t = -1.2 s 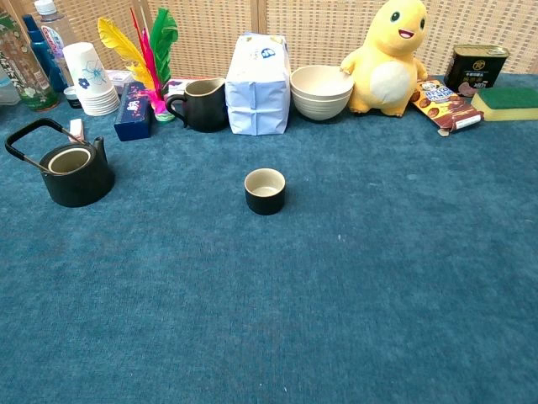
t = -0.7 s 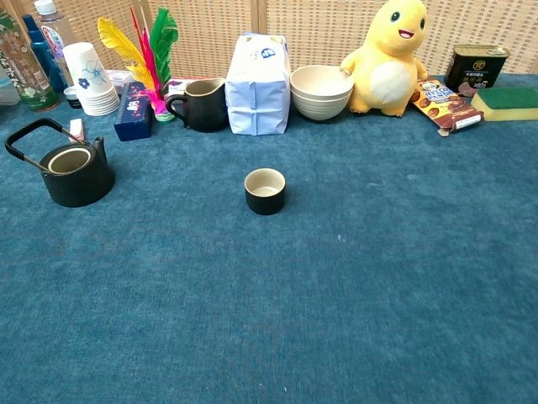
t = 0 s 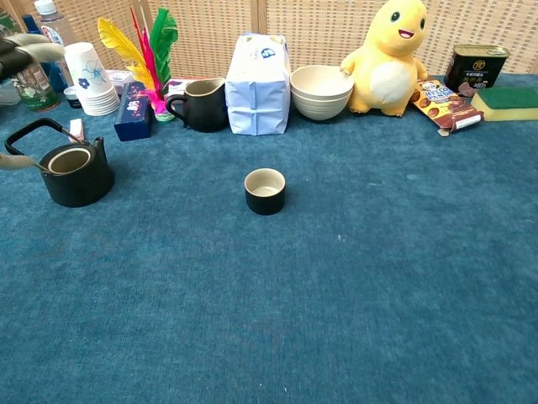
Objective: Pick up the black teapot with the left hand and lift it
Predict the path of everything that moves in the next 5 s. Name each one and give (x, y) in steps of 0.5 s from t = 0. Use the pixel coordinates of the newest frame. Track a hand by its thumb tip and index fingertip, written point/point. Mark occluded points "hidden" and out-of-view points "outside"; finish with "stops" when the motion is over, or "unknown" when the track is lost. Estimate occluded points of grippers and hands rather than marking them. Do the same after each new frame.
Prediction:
black teapot: (72, 168) (72, 168) (72, 166) (71, 155) (64, 147) (62, 146) (62, 146) (62, 146) (62, 146) (63, 146) (68, 142)
left robot hand: (34, 162)/(63, 52) (81, 184)/(116, 93) (79, 184)/(110, 97) (68, 174)/(93, 89) (25, 150)/(41, 66) outside outside (35, 130)/(31, 79) (53, 125)/(45, 96) (65, 119)/(62, 107) (75, 112)/(78, 104)

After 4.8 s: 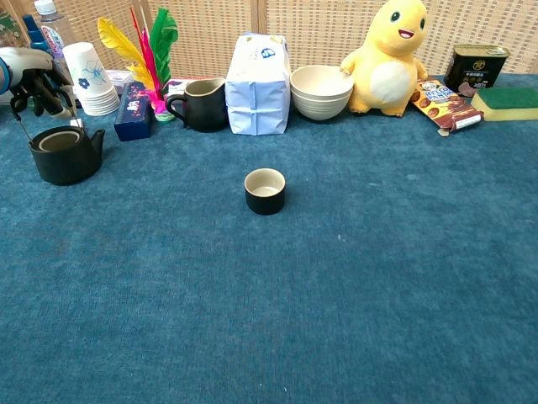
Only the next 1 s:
black teapot: (64, 146) (74, 136) (101, 116)
left robot hand: (71, 115)/(73, 108) (81, 107)/(85, 98) (106, 85)/(117, 81)

